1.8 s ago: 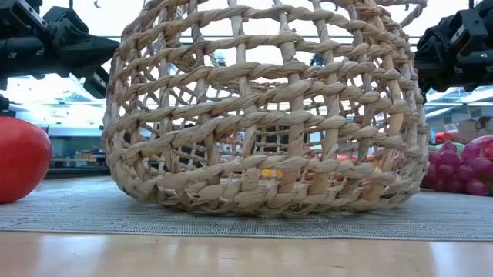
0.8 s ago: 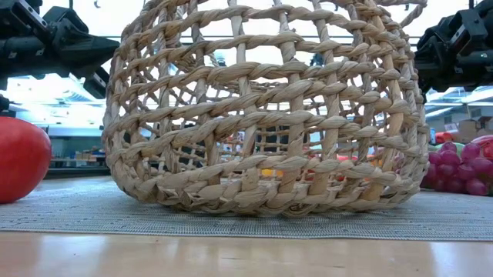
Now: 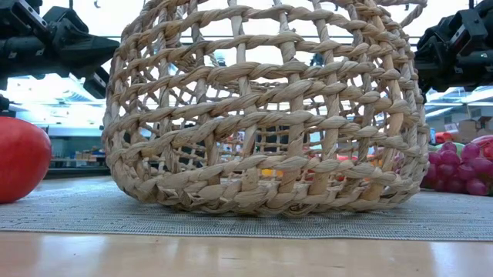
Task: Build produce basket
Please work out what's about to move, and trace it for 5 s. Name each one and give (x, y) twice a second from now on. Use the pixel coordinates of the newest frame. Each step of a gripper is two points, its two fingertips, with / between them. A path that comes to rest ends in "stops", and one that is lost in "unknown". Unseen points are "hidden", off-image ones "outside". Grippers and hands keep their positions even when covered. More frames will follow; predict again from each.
robot's right gripper: (381, 70)/(376, 79) (381, 70)/(376, 79) (381, 70)/(376, 79) (381, 69)/(376, 79) (378, 71)/(375, 81) (379, 86)/(377, 95) (375, 103)/(379, 107) (361, 103)/(366, 105) (342, 120)/(347, 122) (341, 133)/(344, 136) (343, 150)/(338, 150)

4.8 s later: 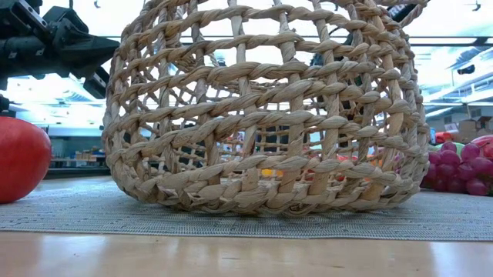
red-yellow apple: (344, 165) (344, 165) (344, 165) (344, 165) (345, 159) (342, 124) (328, 66) (317, 21) hidden hidden hidden
robot's right gripper: (345, 144)/(342, 146) (342, 153)/(334, 151) (346, 168)/(336, 164) (348, 172)/(341, 168) (348, 160)/(341, 155) (337, 120)/(333, 118) (320, 61)/(320, 73) outside outside outside outside

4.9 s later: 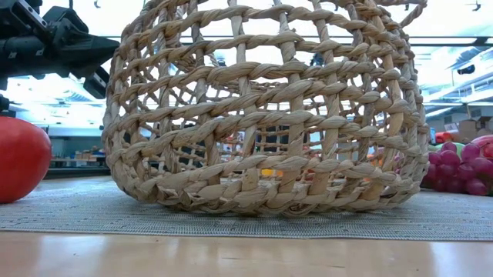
red-yellow apple: hidden hidden (286, 0) (280, 0) (271, 0) (264, 0) (257, 0) (249, 24) (251, 63) (253, 122) (204, 150)
robot's right gripper: outside outside outside (286, 0)/outside (281, 17)/outside (267, 4)/outside outside (253, 19)/(238, 39) (256, 77)/(238, 88) (268, 105)/(246, 115) (269, 81)/(247, 92)

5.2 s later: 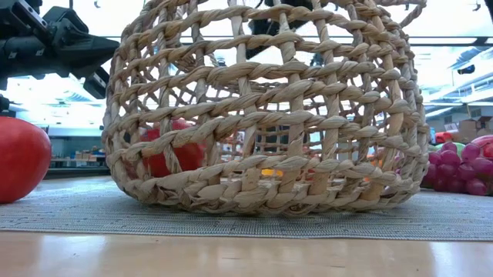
dark red apple: (368, 163) (368, 163) (368, 163) (368, 163) (368, 163) (368, 163) (368, 163) (368, 161) (360, 137) (330, 63) (299, 0)
robot's right gripper: (267, 48)/(249, 59) (294, 57)/(290, 64) (331, 105)/(337, 110) (360, 126)/(371, 131) (366, 131)/(377, 131) (378, 150)/(390, 148) (378, 161)/(393, 158) (374, 161)/(387, 159) (345, 128)/(358, 136) (310, 44)/(316, 69) outside

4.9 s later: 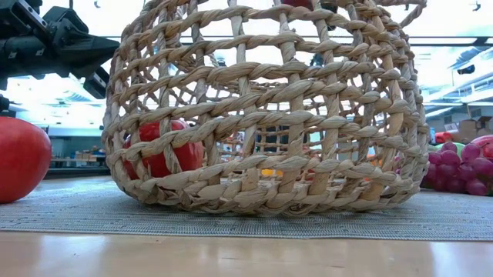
dark red apple: (299, 0) hidden (263, 0) (262, 5) (246, 42) (230, 77) (226, 144) (211, 147) (203, 148) stops
robot's right gripper: outside/(296, 5) outside outside outside/(256, 2) (253, 18)/(230, 46) (242, 74)/(214, 93) (240, 76)/(214, 93) (252, 8)/(239, 23) (293, 43)/(293, 50) (347, 94)/(349, 102) (369, 116)/(372, 124)

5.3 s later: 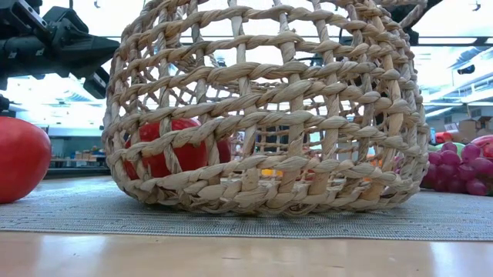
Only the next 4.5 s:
small orange: (374, 168) (374, 168) (374, 168) (374, 168) (374, 168) (373, 165) (350, 123) (322, 63) (307, 28) (300, 14)
robot's right gripper: (376, 131)/(379, 140) (373, 142)/(375, 149) (372, 146)/(375, 152) (372, 157)/(377, 158) (378, 175)/(382, 174) (377, 171)/(382, 171) (346, 134)/(352, 138) (306, 50)/(310, 64) (301, 23)/(302, 43) (294, 11)/(293, 34)

